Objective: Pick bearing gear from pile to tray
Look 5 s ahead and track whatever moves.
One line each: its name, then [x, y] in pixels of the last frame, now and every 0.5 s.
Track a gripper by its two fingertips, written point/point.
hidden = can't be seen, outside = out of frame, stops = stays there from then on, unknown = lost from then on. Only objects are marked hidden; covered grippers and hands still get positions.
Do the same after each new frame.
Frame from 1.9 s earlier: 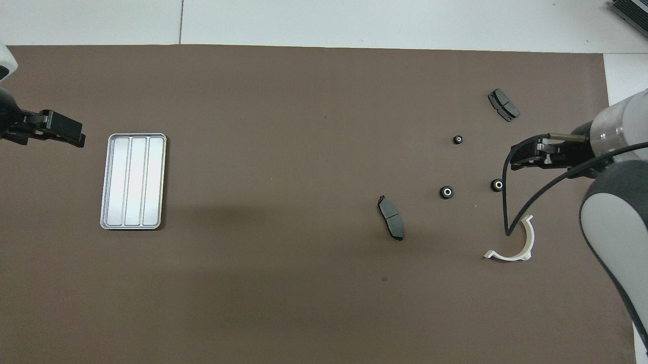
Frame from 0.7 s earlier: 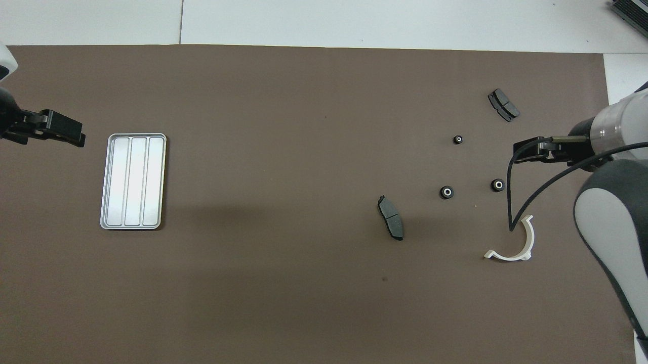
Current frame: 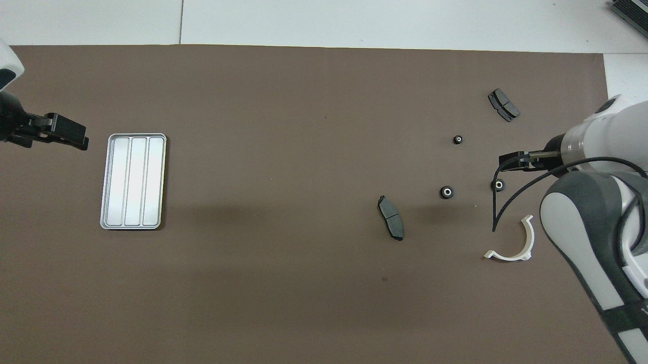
robot's left gripper: [93, 146]/[42, 144] [148, 148]/[99, 149] [157, 149]/[111, 152] [159, 152]/[113, 154] [160, 150]/[116, 153] [177, 145]/[136, 150] [191, 146]/[152, 151] [193, 146]/[156, 152] [194, 145]/[156, 151] [203, 137]/[170, 147] [210, 131]/[179, 143]
robot's right gripper: [540, 172]/[501, 174] [525, 174]/[490, 177] [517, 178]/[485, 181] [509, 184]/[489, 186] [499, 178]/[487, 180] [449, 161]/[436, 160] [400, 160]/[387, 157] [354, 169]/[341, 166] [324, 182]/[311, 179] [314, 185]/[301, 182] [341, 177]/[308, 167]

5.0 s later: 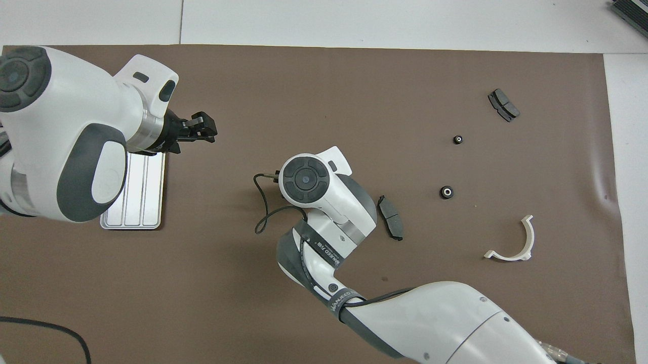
black bearing gear: hidden [304, 186] [304, 186] hidden hidden hidden hidden hidden [180, 150] [142, 166] [141, 173]
robot's left gripper: [210, 131]/[179, 143] [266, 140]/[237, 152] [307, 156]/[284, 164] [313, 171]/[291, 177] [312, 181]/[292, 186] [312, 183]/[296, 187] [312, 185]/[299, 188] [260, 148]/[247, 154] [162, 152]/[147, 155] [139, 171]/[125, 171] [151, 169]/[120, 169]
robot's right gripper: [341, 177]/[308, 167] [421, 167]/[385, 160] [464, 180]/[428, 179] [464, 192]/[436, 191] [465, 192]/[442, 190] [461, 192]/[441, 191] [452, 189]/[439, 188] [417, 169]/[403, 167] [351, 181]/[338, 178] [316, 194]/[303, 192] [323, 192]/[293, 187]

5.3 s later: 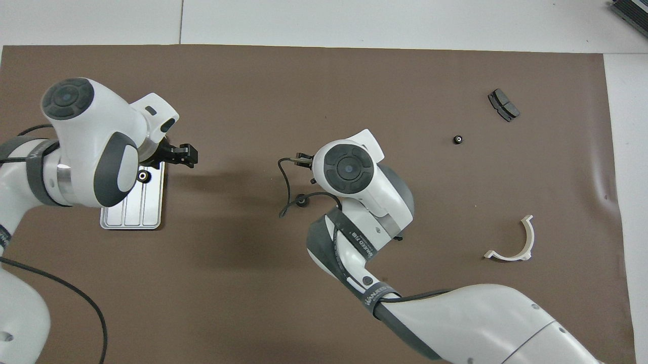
black bearing gear: [301, 200] [301, 200] [301, 200] [301, 200] hidden hidden [210, 150] [135, 165] [117, 183] [119, 187] hidden
robot's left gripper: [189, 162]/[157, 163] [275, 169]/[246, 175] [302, 179]/[277, 185] [309, 193]/[288, 198] [304, 195]/[292, 197] [294, 182]/[282, 186] [212, 142]/[199, 147] [126, 161]/[113, 163] [124, 179]/[107, 179] [152, 164]/[124, 166] [244, 153]/[218, 159]
robot's right gripper: [349, 169]/[314, 160] [424, 140]/[388, 135] [474, 135]/[438, 132] [469, 136]/[443, 134] [465, 139]/[446, 137] [462, 138]/[454, 137] [438, 133]/[430, 132] [357, 156]/[348, 154] [330, 181]/[322, 179] [335, 188]/[313, 185] [390, 153]/[354, 143]

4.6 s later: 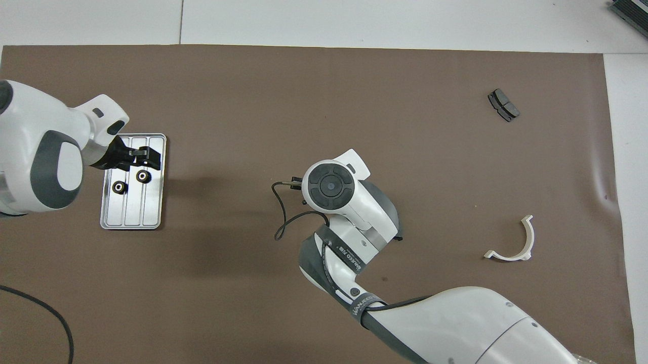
small black bearing gear: hidden [318, 193] [318, 193] hidden hidden hidden hidden hidden hidden [220, 148] [177, 183]
robot's left gripper: [183, 159]/[154, 162] [264, 156]/[239, 162] [304, 171]/[284, 175] [324, 186]/[304, 189] [326, 188]/[308, 191] [324, 188]/[310, 190] [322, 188]/[311, 190] [320, 187]/[311, 189] [270, 150]/[260, 153] [147, 154]/[137, 155] [134, 187]/[124, 187]
robot's right gripper: [345, 180]/[316, 175] [413, 147]/[376, 136] [470, 142]/[428, 131] [515, 153]/[467, 146] [560, 155]/[509, 151] [584, 157]/[532, 153] [576, 161]/[523, 157] stops

